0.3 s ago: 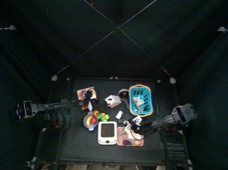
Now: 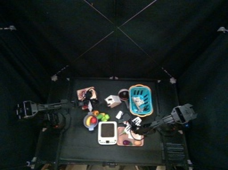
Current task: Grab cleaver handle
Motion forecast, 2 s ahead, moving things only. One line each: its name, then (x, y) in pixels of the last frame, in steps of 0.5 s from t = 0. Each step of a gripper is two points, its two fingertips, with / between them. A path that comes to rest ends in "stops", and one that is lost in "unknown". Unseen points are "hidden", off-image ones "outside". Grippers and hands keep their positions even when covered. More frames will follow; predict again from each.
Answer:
robot's right gripper: (124, 125)/(130, 119) (128, 134)/(133, 128) (142, 140)/(146, 132) (143, 138)/(146, 131) (143, 137)/(144, 134)

